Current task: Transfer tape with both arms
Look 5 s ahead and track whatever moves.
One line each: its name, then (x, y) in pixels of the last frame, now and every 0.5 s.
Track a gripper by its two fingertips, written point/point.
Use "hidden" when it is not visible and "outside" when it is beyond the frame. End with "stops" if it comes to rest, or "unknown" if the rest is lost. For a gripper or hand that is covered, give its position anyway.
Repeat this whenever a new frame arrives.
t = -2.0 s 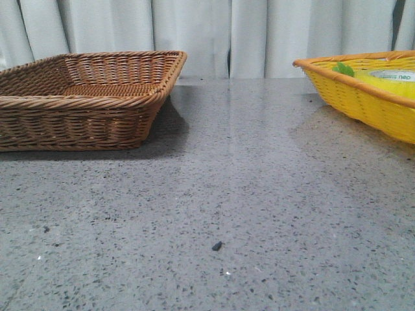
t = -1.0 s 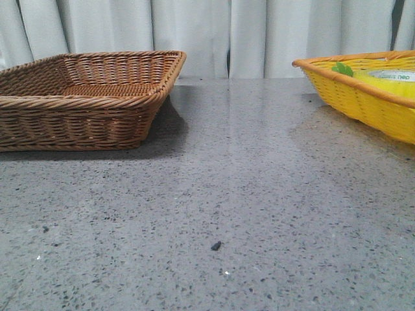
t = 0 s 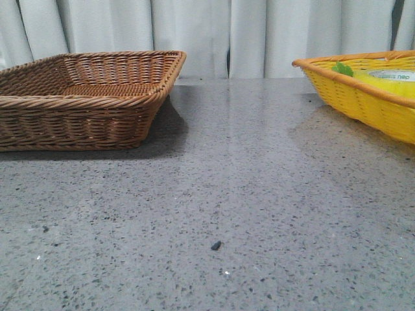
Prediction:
yellow tape roll: (394, 89) (394, 89) (394, 89) (394, 89) (394, 89) (394, 89) hidden hidden hidden (253, 108) (253, 108)

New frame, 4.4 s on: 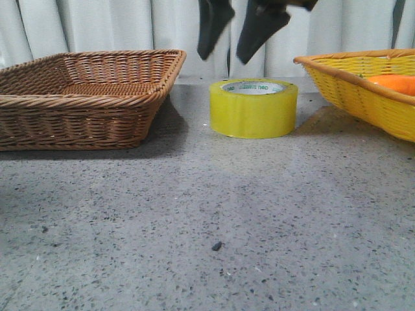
yellow tape roll: (253, 108) (253, 108) (253, 108) (249, 107) hidden (84, 32) (82, 66) (80, 89) stops
left gripper: outside outside outside (259, 89)/(291, 91) outside (104, 36)/(121, 43) outside outside outside outside outside

